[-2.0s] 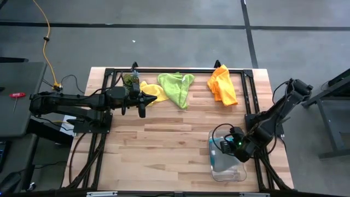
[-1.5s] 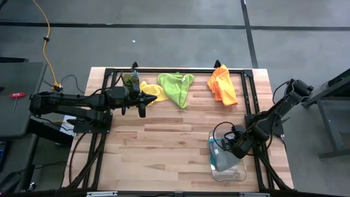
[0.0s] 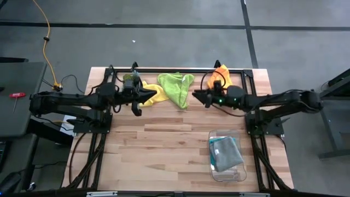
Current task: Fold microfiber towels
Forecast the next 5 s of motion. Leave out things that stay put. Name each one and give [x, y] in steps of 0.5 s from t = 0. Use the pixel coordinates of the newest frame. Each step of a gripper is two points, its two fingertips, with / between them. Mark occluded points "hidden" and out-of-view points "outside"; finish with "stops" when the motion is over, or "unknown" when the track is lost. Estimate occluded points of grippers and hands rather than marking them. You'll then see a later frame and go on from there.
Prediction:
yellow microfiber towel: [148, 95] [148, 95] [148, 95] [148, 95] [148, 95] [147, 95] [147, 95] [152, 111] [158, 116] [160, 114] [160, 114]
robot's left gripper: [157, 92]/[157, 92] [158, 94]/[158, 94] [155, 85]/[156, 87] [152, 88]/[158, 94] [149, 97]/[155, 100] [150, 102]/[155, 104] [153, 107]/[153, 107] [148, 133]/[148, 133] [160, 133]/[160, 133] [163, 128]/[163, 128] [164, 127]/[164, 127]
robot's right gripper: [192, 94]/[194, 91] [191, 90]/[193, 85] [191, 90]/[193, 85] [191, 91]/[194, 85] [191, 90]/[195, 85] [192, 91]/[195, 86] [192, 91]/[195, 86] [191, 92]/[195, 87] [185, 122]/[189, 116] [185, 133]/[186, 125] [182, 134]/[183, 127]

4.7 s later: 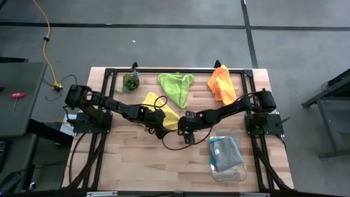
yellow microfiber towel: [160, 114] [161, 113] [161, 114] [163, 114] [167, 114] [166, 113] [166, 112] [166, 111] [166, 111] [167, 116] [168, 120]
robot's left gripper: [163, 128]/[163, 128] [165, 127]/[165, 127] [165, 122]/[165, 123] [159, 108]/[161, 112] [154, 103]/[154, 108] [149, 107]/[150, 112] [162, 116]/[163, 120] [173, 112]/[174, 112] [157, 100]/[157, 100] [157, 99]/[157, 99] [155, 118]/[155, 118]
robot's right gripper: [182, 134]/[183, 126] [183, 134]/[183, 129] [186, 132]/[186, 131] [178, 114]/[178, 114] [168, 93]/[168, 93] [174, 114]/[174, 114] [163, 100]/[163, 100] [161, 98]/[161, 98] [178, 102]/[178, 102] [181, 119]/[181, 119] [170, 112]/[170, 112]

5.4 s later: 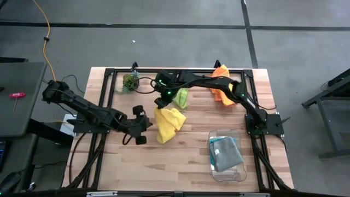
yellow microfiber towel: [168, 124] [169, 120] [169, 117] [169, 116] [169, 115] [169, 115] [166, 117] [155, 113] [159, 106] [162, 113] [165, 131]
robot's left gripper: [153, 124]/[153, 124] [164, 136]/[164, 136] [168, 133]/[168, 135] [168, 131]/[167, 135] [168, 131]/[168, 137] [164, 134]/[164, 134] [153, 124]/[153, 124] [141, 102]/[141, 102] [141, 93]/[141, 93] [139, 102]/[139, 102] [142, 142]/[142, 142]
robot's right gripper: [159, 109]/[159, 109] [161, 102]/[161, 102] [166, 100]/[166, 100] [167, 99]/[167, 99] [167, 99]/[167, 99] [168, 99]/[168, 99] [183, 102]/[183, 102] [178, 106]/[178, 106] [186, 98]/[186, 98] [189, 116]/[189, 116] [192, 147]/[192, 147]

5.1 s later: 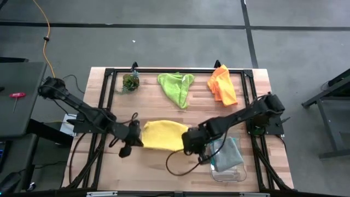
yellow microfiber towel: [165, 135] [166, 143] [168, 140] [169, 139] [170, 139] [170, 139] [170, 139] [170, 134] [163, 122] stops
robot's left gripper: [143, 147]/[143, 147] [140, 159]/[140, 159] [147, 134]/[147, 134] [148, 130]/[148, 130] [145, 124]/[146, 128] [151, 123]/[151, 129] [159, 136]/[159, 136] [155, 132]/[155, 132] [148, 119]/[148, 119] stops
robot's right gripper: [194, 153]/[194, 153] [193, 159]/[193, 159] [192, 139]/[192, 139] [192, 136]/[192, 136] [192, 134]/[193, 129] [195, 124]/[198, 117] [190, 124]/[193, 117] [188, 122]/[190, 115] [186, 115]/[192, 111] [182, 121]/[188, 119] [175, 123]/[181, 123]

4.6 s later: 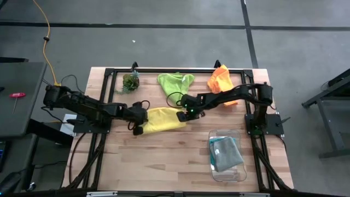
yellow microfiber towel: [161, 120] [161, 120] [171, 121] [174, 122] [170, 124] [168, 124] stops
robot's left gripper: [147, 121]/[147, 121] [147, 122]/[147, 122] [155, 122]/[155, 122] [161, 120]/[161, 120] [153, 107]/[153, 107] [153, 106]/[153, 106] [154, 105]/[154, 105] [153, 104]/[153, 104] [153, 102]/[153, 102] stops
robot's right gripper: [181, 122]/[187, 121] [177, 123]/[181, 122] [191, 120]/[191, 120] [194, 122]/[194, 122] [177, 124]/[177, 124] [171, 124]/[171, 124] [168, 126]/[168, 126] [161, 127]/[164, 125] [168, 123]/[170, 119] [173, 125]/[173, 124] [169, 118]/[169, 118]

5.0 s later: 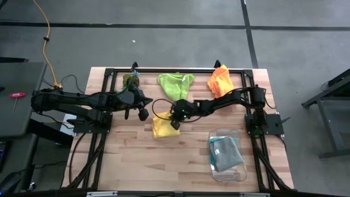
yellow microfiber towel: [166, 124] [166, 124] [166, 124] [166, 124] [166, 124] [166, 124] [168, 126] [192, 121] [209, 115] [215, 112] [227, 130]
robot's left gripper: [153, 100]/[153, 100] [152, 97]/[152, 97] [155, 111]/[155, 111] [150, 104]/[150, 104] [145, 105]/[145, 105] [146, 106]/[146, 106] [146, 105]/[146, 105] [146, 102]/[146, 102] [145, 99]/[145, 99] stops
robot's right gripper: [169, 118]/[169, 118] [159, 108]/[159, 108] [187, 114]/[188, 113] [177, 120]/[182, 117] [171, 125]/[178, 123] [173, 126]/[176, 124] [177, 125]/[177, 125] [201, 121]/[201, 121] [215, 114]/[215, 114] [215, 107]/[215, 107] [230, 129]/[230, 129]

